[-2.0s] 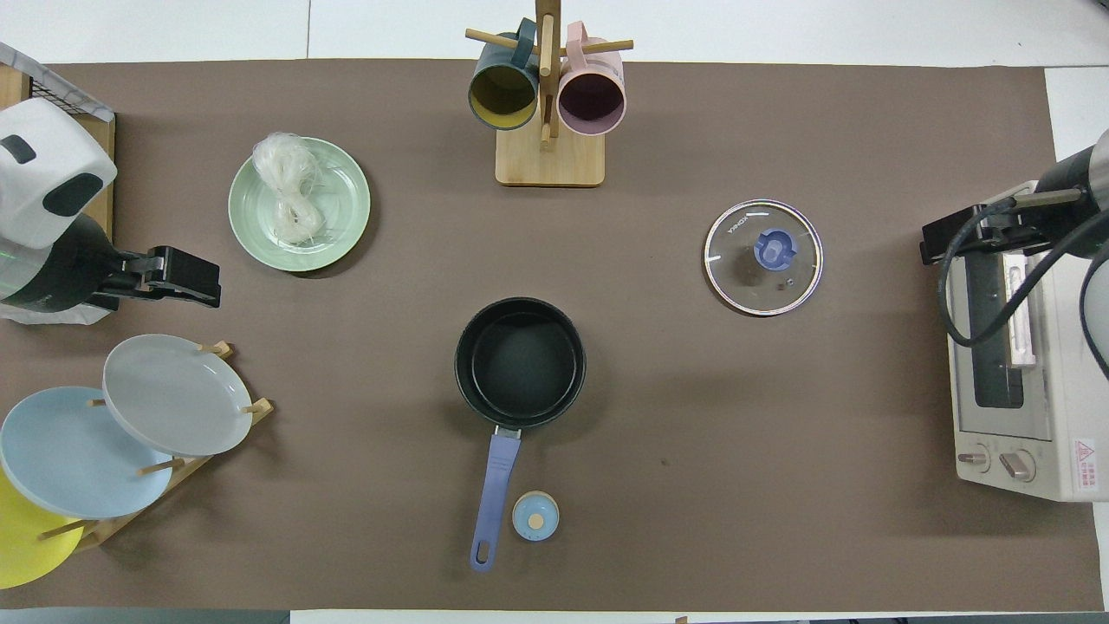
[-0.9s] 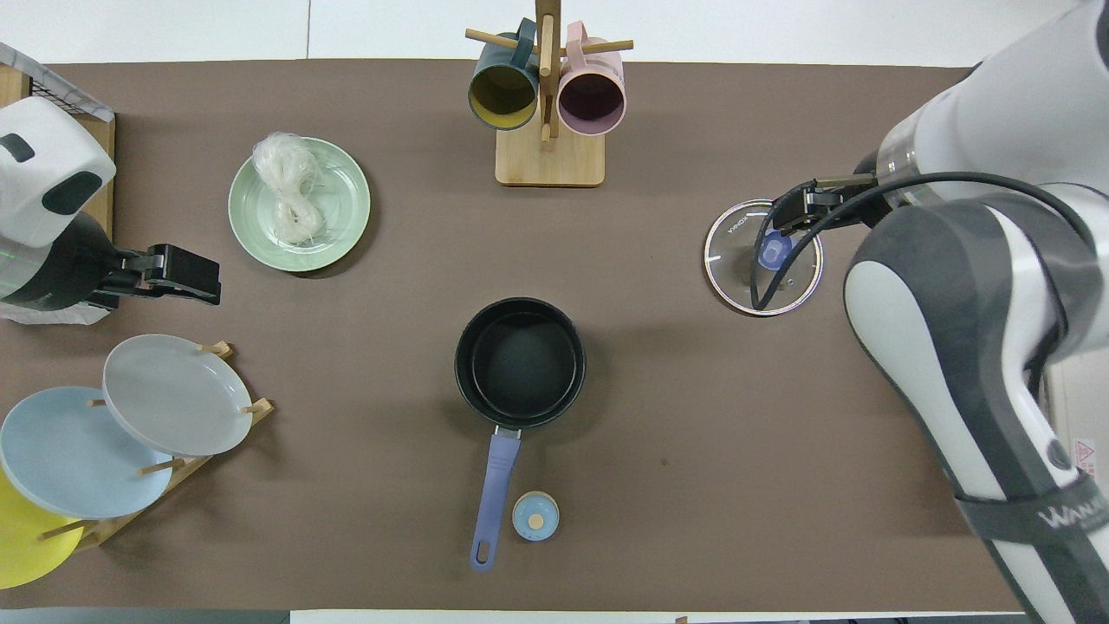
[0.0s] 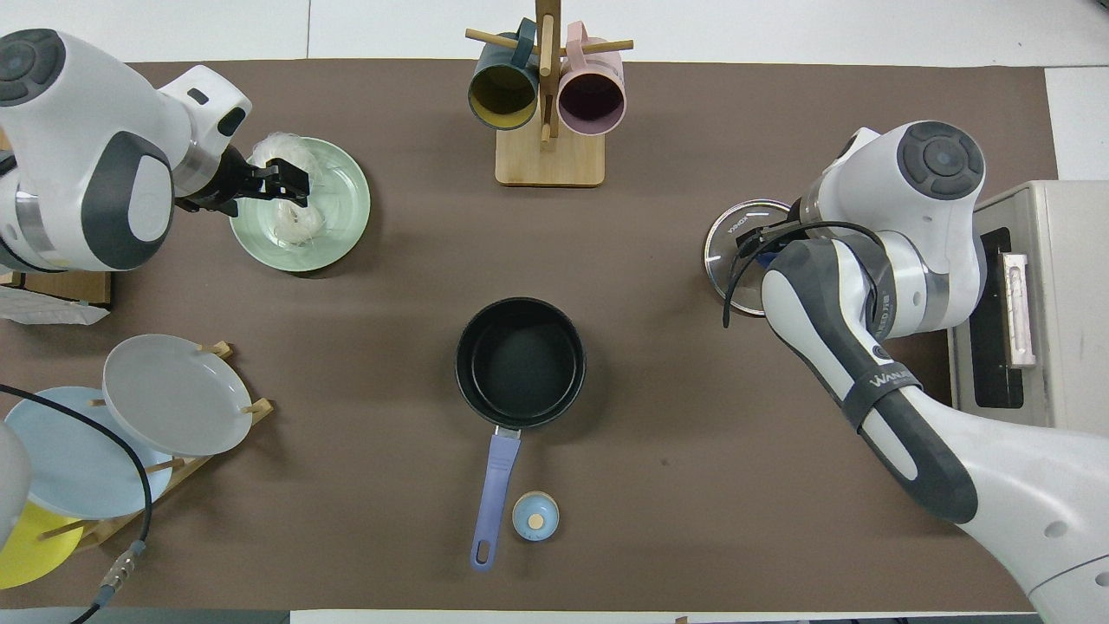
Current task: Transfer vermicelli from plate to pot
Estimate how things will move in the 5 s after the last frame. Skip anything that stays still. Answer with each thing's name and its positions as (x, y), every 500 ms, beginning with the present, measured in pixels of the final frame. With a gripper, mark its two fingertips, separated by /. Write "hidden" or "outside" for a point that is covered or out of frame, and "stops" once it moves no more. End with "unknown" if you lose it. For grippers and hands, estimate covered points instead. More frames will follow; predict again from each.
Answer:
white vermicelli bundle: (288, 187) (288, 187) (288, 187) (289, 186) (293, 175) (367, 230) (524, 373) (517, 378) (518, 371) stops
glass lid with blue knob: (762, 257) (762, 257) (762, 257) (762, 257) (757, 258) (751, 258) (767, 255) (763, 273) (757, 277) (739, 275) (638, 294)
robot's left gripper: (297, 196)/(232, 206) (299, 174)/(238, 189) (312, 177)/(253, 192) (299, 185)/(277, 190) (288, 164)/(271, 168) (368, 218)/(347, 226) (529, 367)/(509, 372) (517, 369)/(500, 374) (523, 361)/(507, 366) (449, 296)/(377, 319) (173, 280)/(84, 292)
robot's right gripper: (809, 234)/(749, 248) (801, 241)/(742, 255) (799, 244)/(742, 258) (794, 245)/(744, 257) (784, 247)/(744, 257) (777, 246)/(736, 257) (800, 240)/(755, 252) (797, 260)/(749, 269) (792, 263)/(743, 272) (779, 259)/(729, 267) (668, 286)/(614, 287)

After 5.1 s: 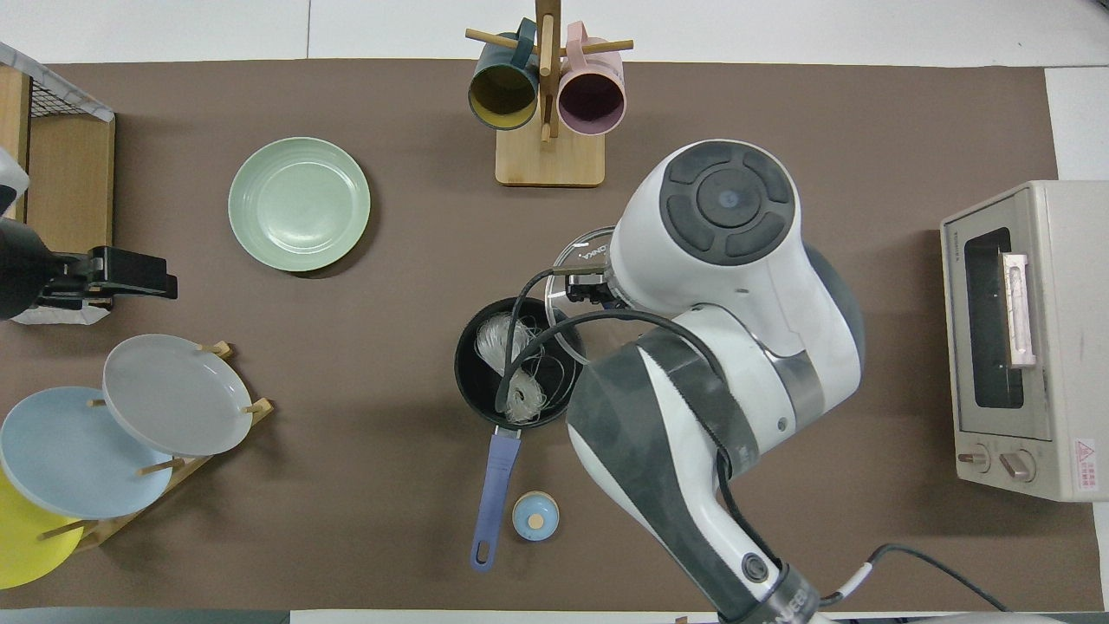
glass lid with blue knob: (617, 298) (537, 338) hidden hidden hidden hidden hidden hidden hidden hidden (522, 362)
robot's left gripper: (165, 285)/(73, 296) (172, 304)/(78, 311) (183, 311)/(89, 317) (174, 289)/(77, 295) (172, 308)/(76, 314) (163, 307)/(65, 313) (158, 298)/(59, 304) (158, 285)/(58, 291) stops
robot's right gripper: (650, 294)/(596, 294) (534, 321)/(485, 319) (527, 332)/(478, 330) (538, 346)/(489, 341) (530, 363)/(482, 358) (539, 376)/(491, 370) (539, 373)/(491, 368) (539, 370)/(491, 364) stops

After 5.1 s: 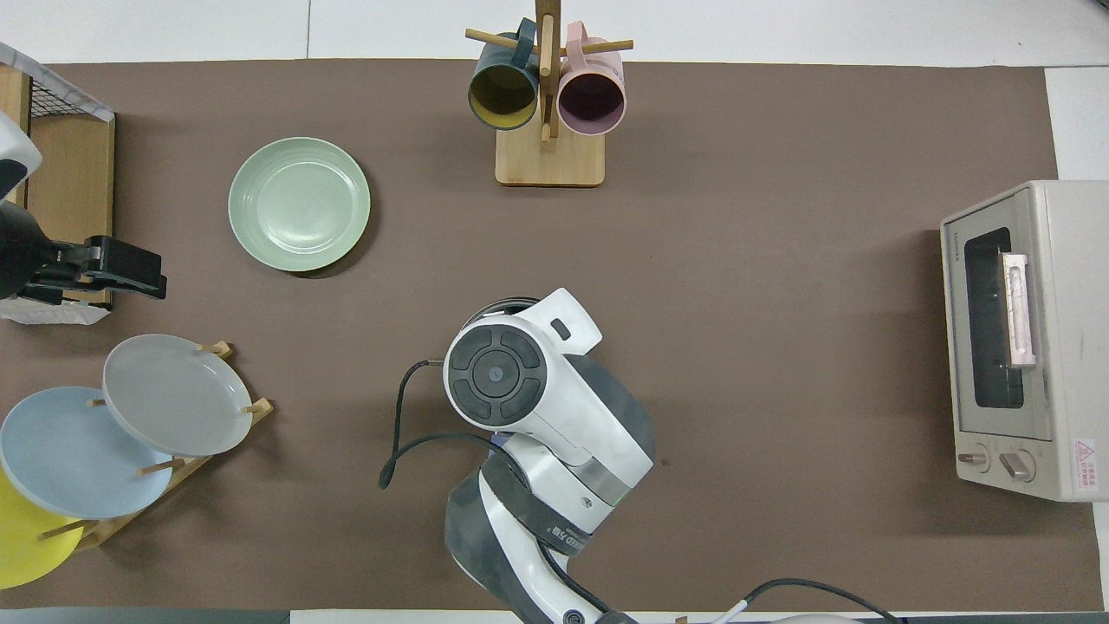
robot's right gripper: (551, 366)/(490, 359) (556, 366)/(488, 359) (564, 361)/(497, 357) (566, 358)/(499, 357) (560, 349)/(491, 343) (551, 337)/(482, 326) (596, 317)/(526, 305) (759, 317)/(673, 300) (1012, 305)/(912, 299) (1055, 311)/(955, 302) (1053, 298)/(953, 290)

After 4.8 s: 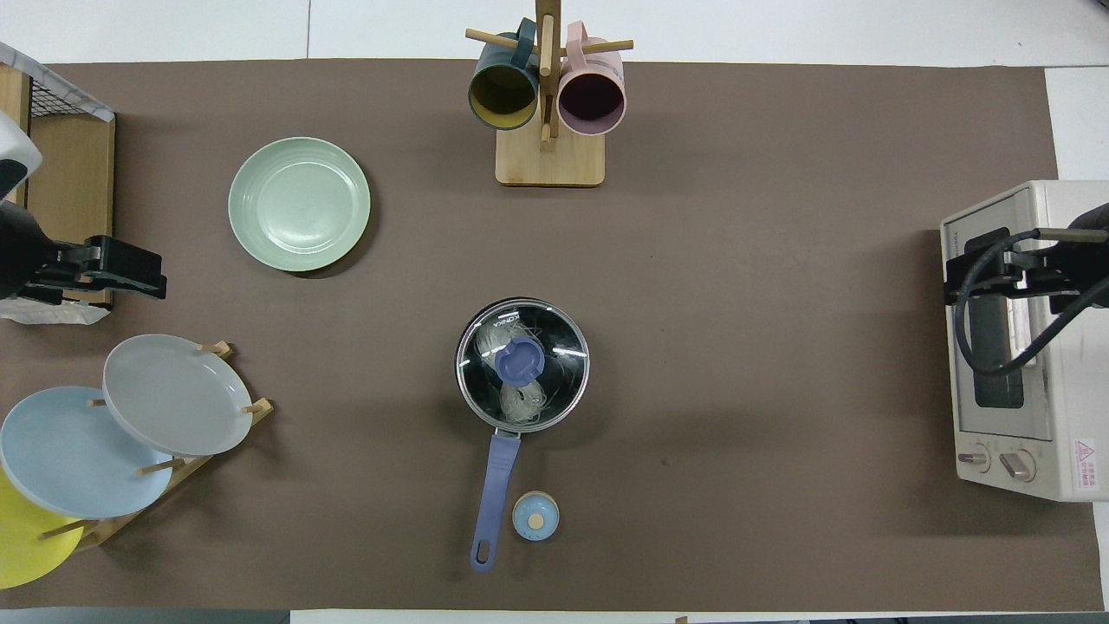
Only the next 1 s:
robot's right gripper: (1050, 302)/(951, 294) (1065, 298)/(965, 289) (1089, 299)/(988, 287)

